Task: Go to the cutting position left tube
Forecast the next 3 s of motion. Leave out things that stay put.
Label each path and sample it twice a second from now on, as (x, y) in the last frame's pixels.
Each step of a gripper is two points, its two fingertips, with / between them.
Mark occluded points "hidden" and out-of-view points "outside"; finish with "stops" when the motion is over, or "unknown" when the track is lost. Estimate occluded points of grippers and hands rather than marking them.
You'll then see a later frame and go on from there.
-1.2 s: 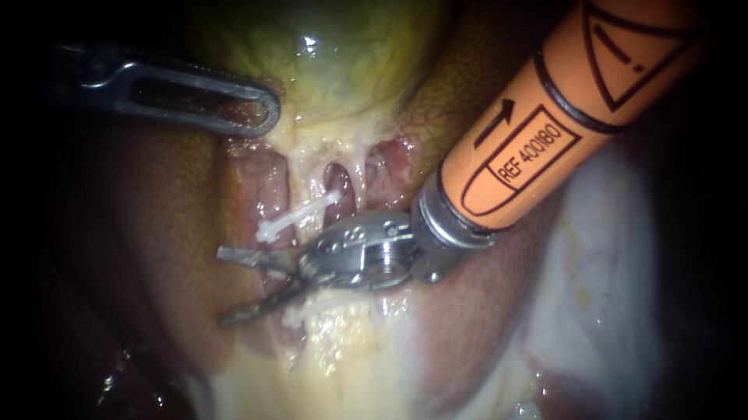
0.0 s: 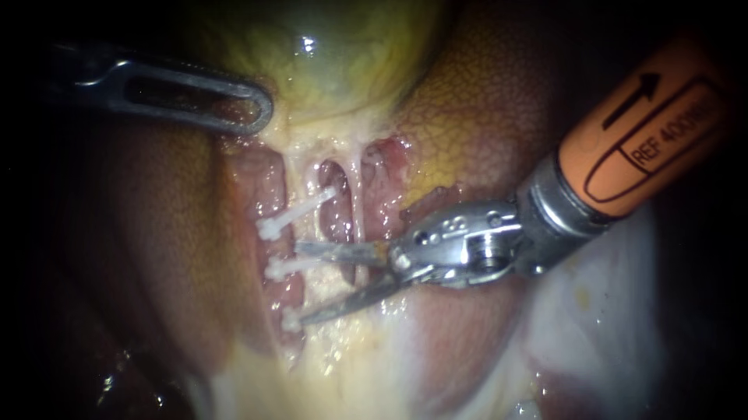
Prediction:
pale tube with white clips: (313, 246) (313, 246) (313, 246) (313, 246) (310, 248) (308, 246) (305, 230)
right gripper: (294, 247)/(299, 322) (321, 233)/(328, 305) (330, 221)/(336, 289) (323, 221)/(322, 281) (308, 230)/(298, 289) (248, 235)/(269, 290) (211, 213)/(240, 268)

